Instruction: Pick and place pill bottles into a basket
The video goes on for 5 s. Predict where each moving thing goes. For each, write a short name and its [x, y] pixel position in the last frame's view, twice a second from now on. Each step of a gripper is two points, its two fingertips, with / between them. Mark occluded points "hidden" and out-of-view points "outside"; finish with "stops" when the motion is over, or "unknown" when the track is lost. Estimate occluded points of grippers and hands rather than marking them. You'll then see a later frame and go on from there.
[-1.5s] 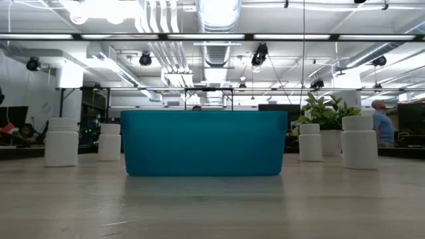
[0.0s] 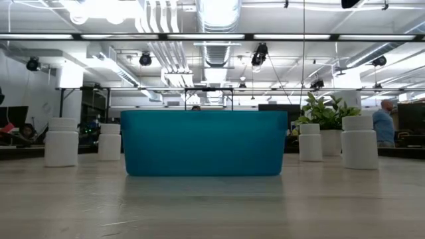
robot's right gripper: outside outside outside outside outside outside outside [370, 1]/[367, 2] [370, 20]/[368, 20] [362, 34]/[349, 39] [364, 54]/[337, 61]

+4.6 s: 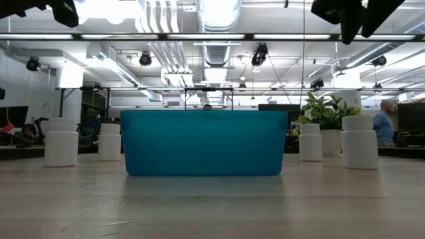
white pill bottle: [359, 143] [359, 143] [359, 143] [359, 143] [359, 143] [359, 143] [359, 143] [356, 140] [347, 128] [320, 86] [290, 76]
robot's right gripper: [364, 38]/[347, 44] [365, 59]/[339, 65] [368, 82]/[341, 87] [369, 100]/[342, 103] [369, 109]/[343, 111] [367, 124]/[341, 126] [364, 124]/[339, 125] [365, 136]/[344, 137] [355, 119]/[335, 121] [324, 63]/[306, 68] [290, 62]/[275, 67]

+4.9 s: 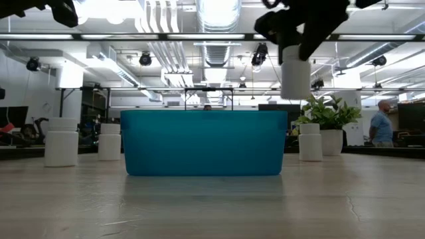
white pill bottle: [296, 73] [270, 87] [249, 101] [250, 114] [253, 124] hidden hidden hidden hidden hidden hidden
robot's right gripper: [299, 60]/[283, 65] [267, 71]/[252, 75] [250, 87]/[237, 90] [253, 103]/[239, 105] [255, 112]/[241, 113] [256, 114]/[241, 115] [258, 114]/[241, 116] [267, 98]/[251, 100] [277, 101]/[263, 103] [293, 118]/[280, 120] [302, 124]/[290, 125]

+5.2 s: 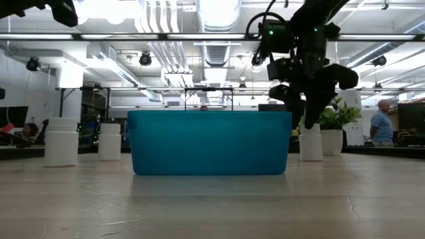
white pill bottle: [310, 143] [311, 143] [312, 143] [309, 137] [290, 104] [282, 64] [275, 70] [265, 88] [266, 113] [268, 134] hidden
teal plastic basket: [210, 143] [210, 143] [210, 143] [210, 143] [210, 143] [210, 143] [210, 143] [210, 143] [213, 143] [218, 143] [219, 143]
robot's right gripper: [306, 129]/[294, 130] [310, 133]/[297, 134] [313, 134]/[303, 135] [309, 127]/[300, 128] [292, 91]/[282, 94] [289, 43]/[274, 49] [280, 56]/[264, 61] [266, 70]/[250, 74] [273, 99]/[255, 102] [275, 120]/[257, 122] [276, 114]/[253, 117]

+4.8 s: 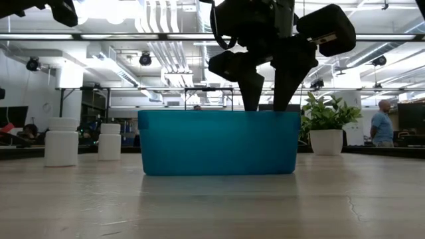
robot's right gripper: [276, 115]/[252, 117] [274, 101]/[252, 104] [300, 52]/[278, 61] [368, 29]/[335, 44] outside/[387, 29] outside outside outside outside outside outside

